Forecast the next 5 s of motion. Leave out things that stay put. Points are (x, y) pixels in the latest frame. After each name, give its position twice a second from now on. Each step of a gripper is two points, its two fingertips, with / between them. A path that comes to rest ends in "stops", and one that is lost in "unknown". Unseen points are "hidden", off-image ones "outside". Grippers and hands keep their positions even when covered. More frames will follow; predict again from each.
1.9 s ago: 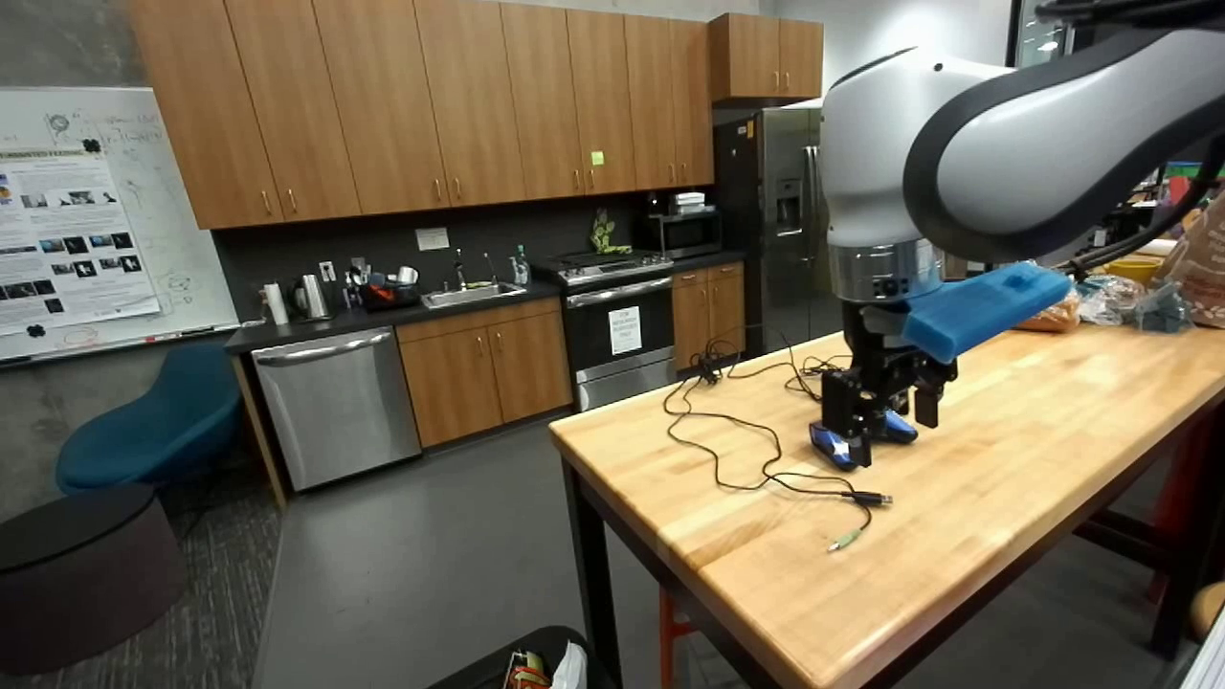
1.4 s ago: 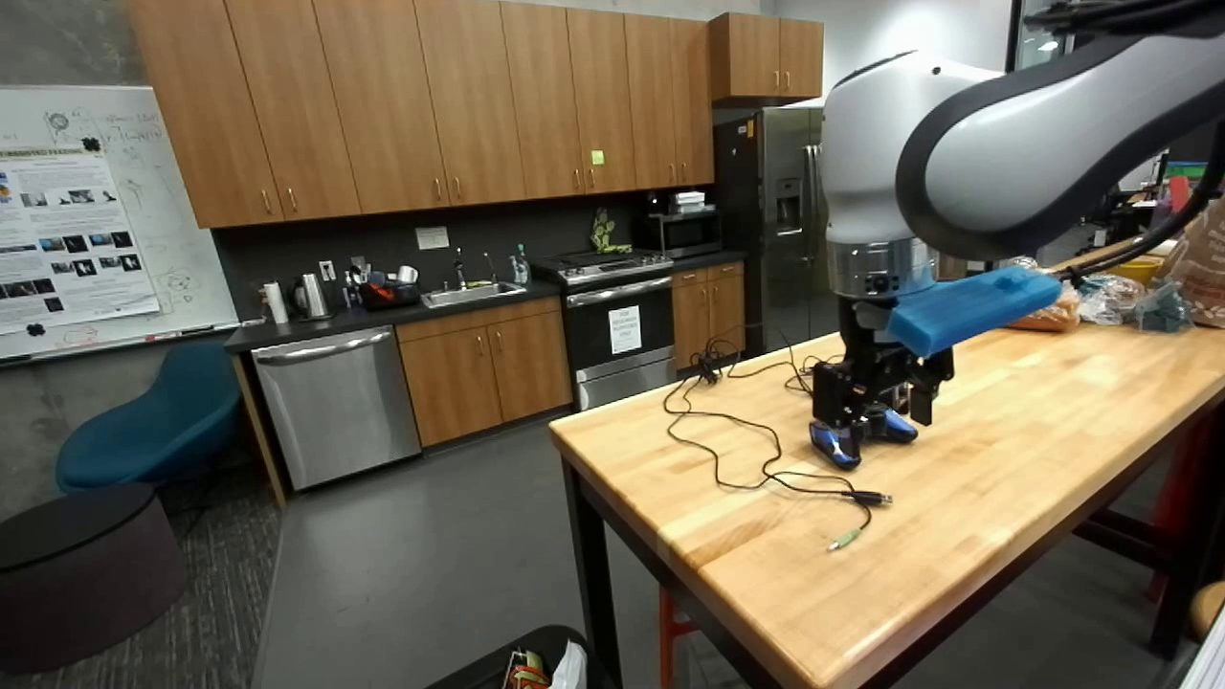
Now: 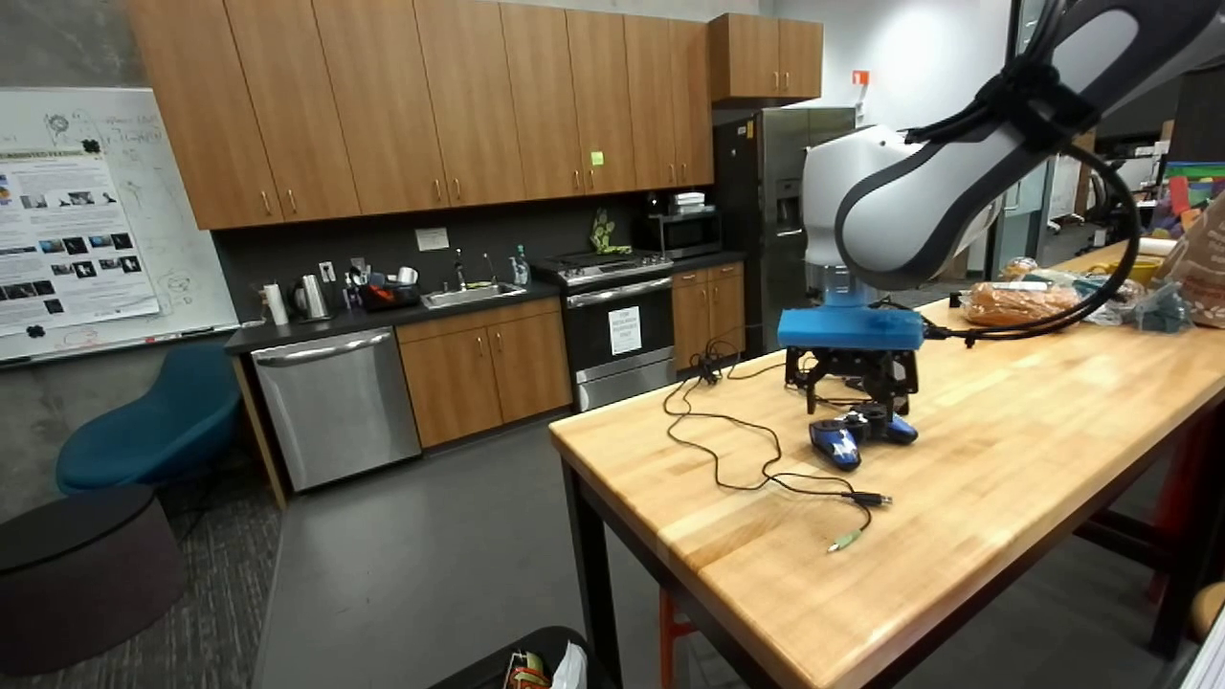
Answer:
blue and white game controller: (859, 433) (859, 433) (859, 433) (859, 433) (859, 433) (859, 433) (856, 431) (852, 432) (853, 439) (855, 443) (850, 461)
gripper: (887, 419)/(815, 412) (896, 413)/(829, 403) (891, 420)/(831, 406) (883, 426)/(829, 408) (874, 433)/(825, 413) (873, 439)/(827, 419) (868, 446)/(837, 432) (864, 447)/(831, 433) (873, 452)/(832, 440) (881, 444)/(833, 439) (870, 456)/(821, 463)

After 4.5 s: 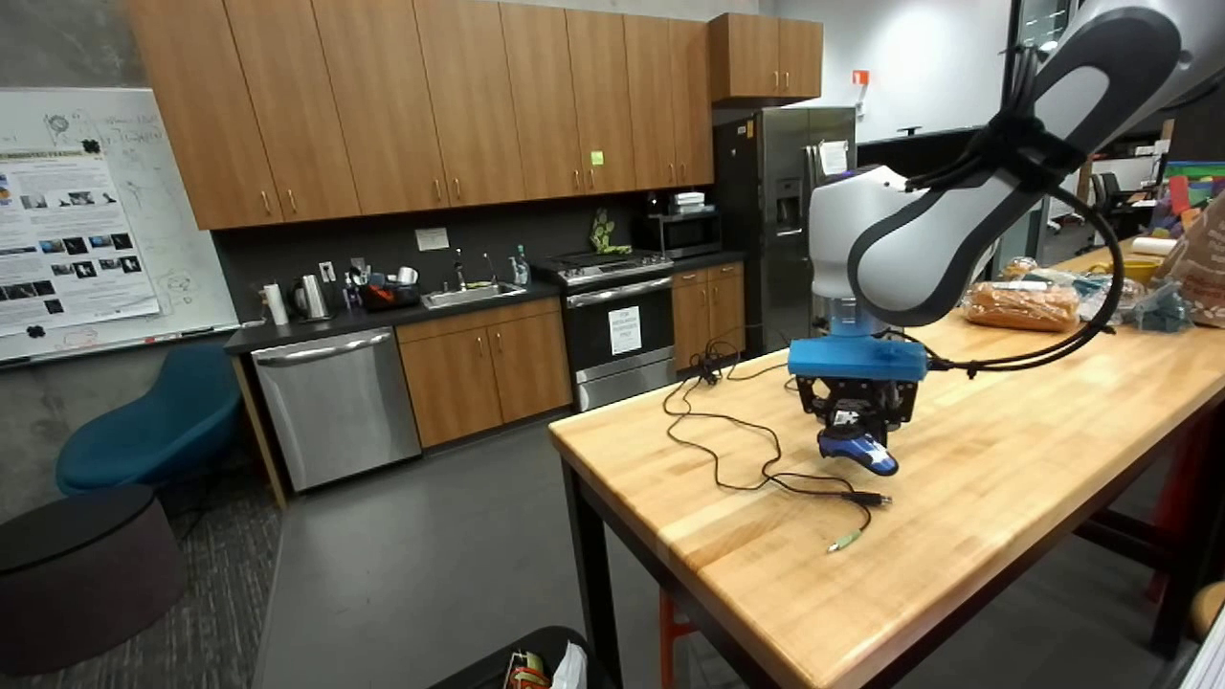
blue and white game controller: (856, 442) (851, 460) (835, 475) (800, 495) (792, 520) (783, 529) (771, 537) (766, 544) stops
gripper: (881, 445)/(834, 439) (870, 455)/(822, 461) (851, 468)/(809, 484) (808, 487)/(778, 512) (803, 523)/(776, 548) (796, 530)/(763, 550) (784, 538)/(744, 552) (788, 523)/(727, 538) (798, 495)/(736, 509) (818, 474)/(756, 491) (820, 476)/(783, 490)

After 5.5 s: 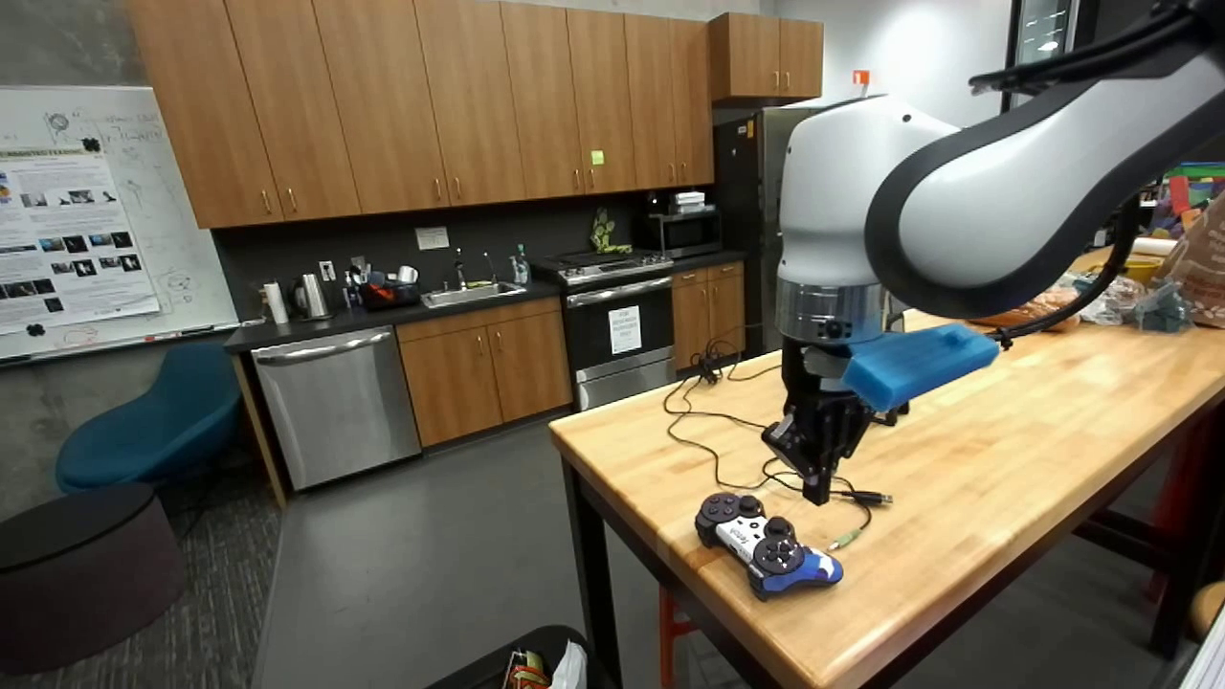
gripper: (815, 501)/(815, 501) (823, 512)/(822, 513) (819, 529)/(818, 529) (806, 542)/(805, 542) (796, 549)/(796, 550) (792, 545)/(792, 545) (794, 547)/(793, 547) (789, 544)/(788, 545) (791, 545)/(791, 545) (794, 547)/(793, 548) (806, 543)/(806, 544)

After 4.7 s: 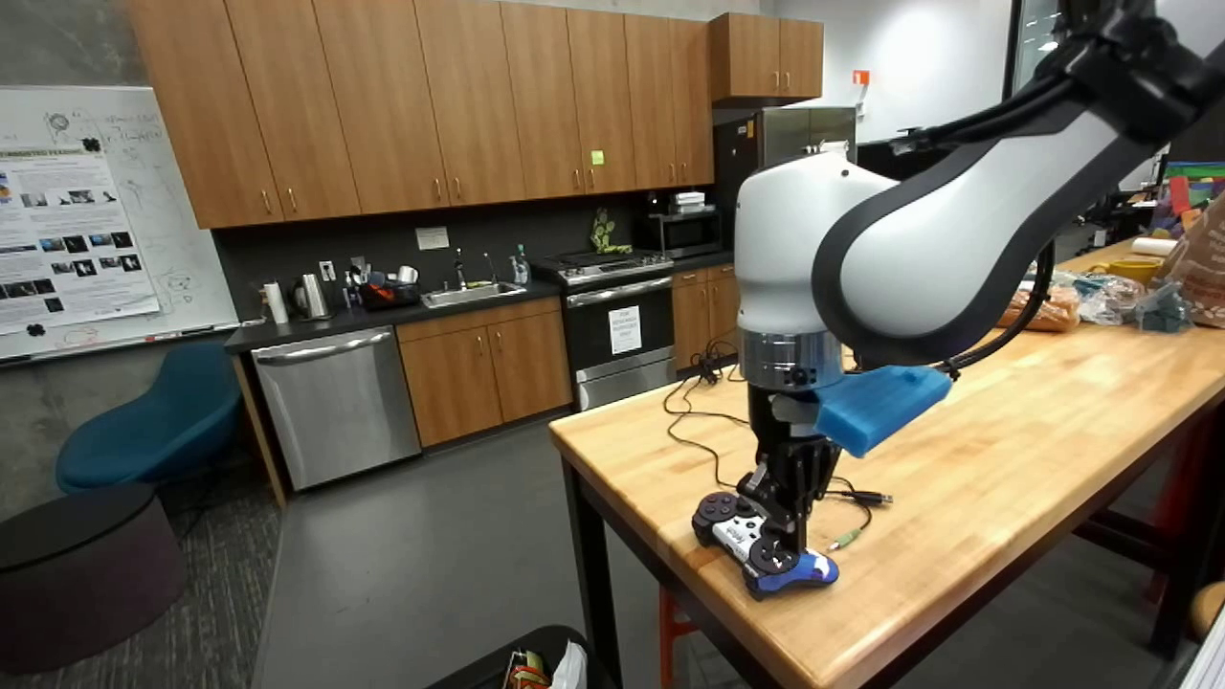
gripper: (794, 547)/(793, 548) (806, 537)/(806, 537) (773, 512)/(772, 512) (734, 490)/(733, 491) (717, 484)/(716, 485) (714, 491)/(713, 491) (710, 493)/(710, 493) (708, 489)/(707, 489) (711, 480)/(710, 481) (715, 486)/(714, 486) (719, 493)/(719, 493)

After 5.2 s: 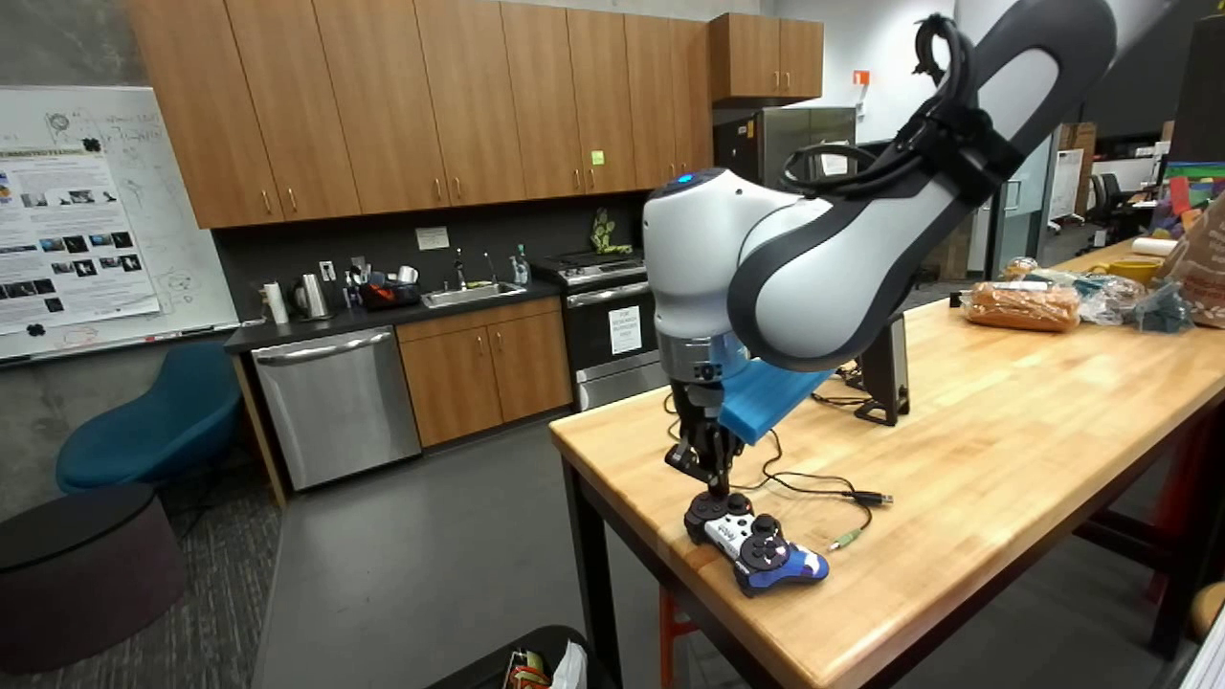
gripper: (720, 493)/(719, 494) (719, 492)/(718, 492) (721, 473)/(720, 474) (739, 495)/(738, 496) (759, 518)/(759, 519) (770, 527)/(769, 528) (767, 524)/(767, 525) (762, 516)/(762, 517) (767, 541)/(766, 542) (766, 545)/(766, 545) (762, 556)/(762, 556)

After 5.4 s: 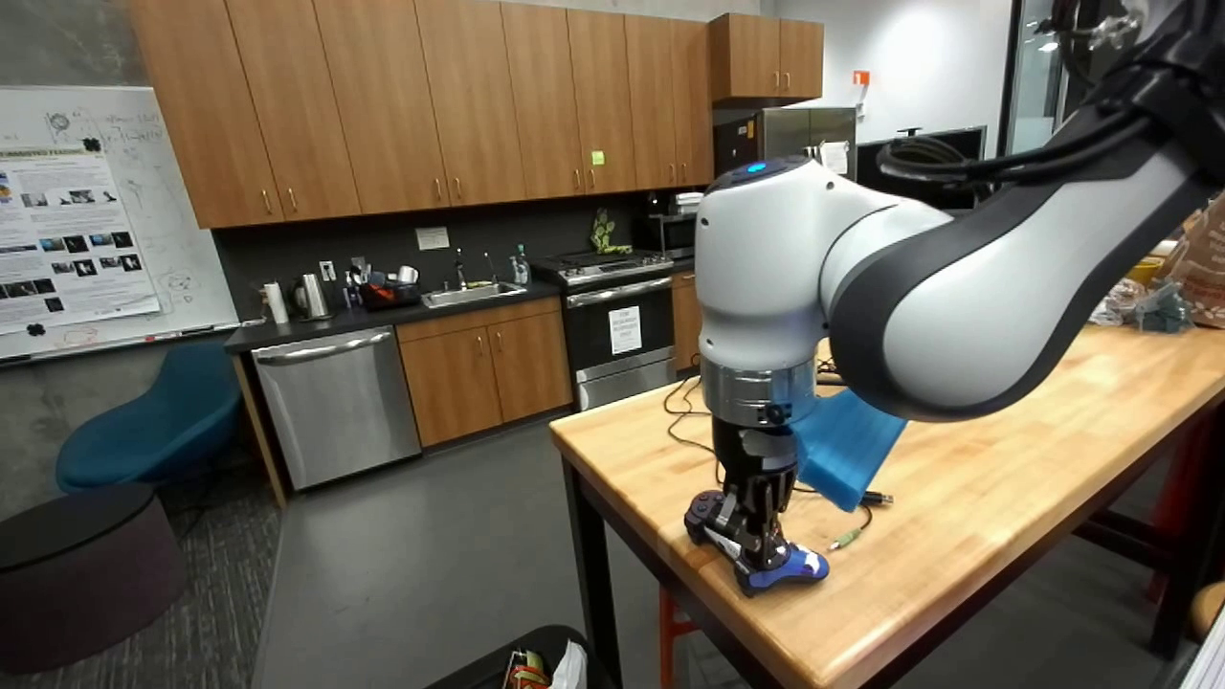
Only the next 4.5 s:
gripper: (758, 558)/(757, 559) (757, 547)/(756, 547) (753, 550)/(753, 551) (753, 541)/(752, 542) (744, 529)/(744, 529) (727, 513)/(726, 513) (711, 505)/(711, 506) (706, 506)/(706, 507) (697, 503)/(697, 504) (695, 501)/(695, 502)

